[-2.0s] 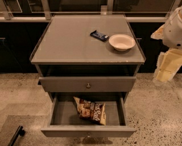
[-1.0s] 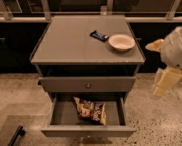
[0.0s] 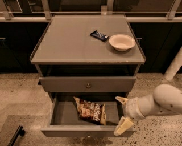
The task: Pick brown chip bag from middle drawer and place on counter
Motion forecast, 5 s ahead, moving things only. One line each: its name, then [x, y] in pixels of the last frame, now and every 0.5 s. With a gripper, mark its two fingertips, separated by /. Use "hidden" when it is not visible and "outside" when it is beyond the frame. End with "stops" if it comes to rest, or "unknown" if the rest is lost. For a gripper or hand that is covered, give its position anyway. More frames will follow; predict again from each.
robot gripper: [115, 98]/[115, 134] [113, 98]/[109, 129] [114, 99]/[107, 129] [110, 98]/[102, 126] [106, 97]/[98, 124] [102, 96]/[94, 122] [99, 95]/[90, 120] [98, 96]/[88, 120] [97, 96]/[88, 120] [98, 97]/[88, 120] [98, 99]/[88, 122]

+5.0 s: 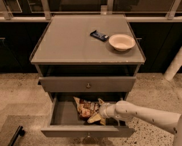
brown chip bag: [91, 111] [91, 111] [91, 111] [91, 110] [90, 110] [90, 109] [89, 109] [82, 107] [75, 103] [73, 101] [66, 92]
robot gripper: [98, 99]/[88, 122] [98, 100]/[89, 121] [96, 102]/[89, 117] [95, 104]/[89, 115] [95, 105]/[90, 115] [94, 104]/[90, 113] [94, 104]/[90, 112] [87, 102]/[84, 110] [80, 97]/[77, 105] [78, 95]/[76, 103] [72, 85]/[70, 94]

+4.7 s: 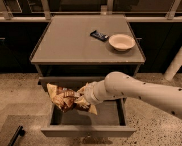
brown chip bag: [71, 100] [63, 88] [58, 79] [56, 71] [58, 63] [62, 55] [66, 47] [72, 42] [75, 43] stops
robot gripper: [76, 93]/[74, 102] [70, 81]/[68, 90] [65, 71]/[63, 82] [63, 62]/[62, 73] [66, 53]/[64, 64] [69, 45]/[68, 56] [73, 36]/[72, 47] [78, 32]/[77, 42] [81, 33]/[79, 43] [81, 33]/[79, 44] [82, 28]/[81, 49]

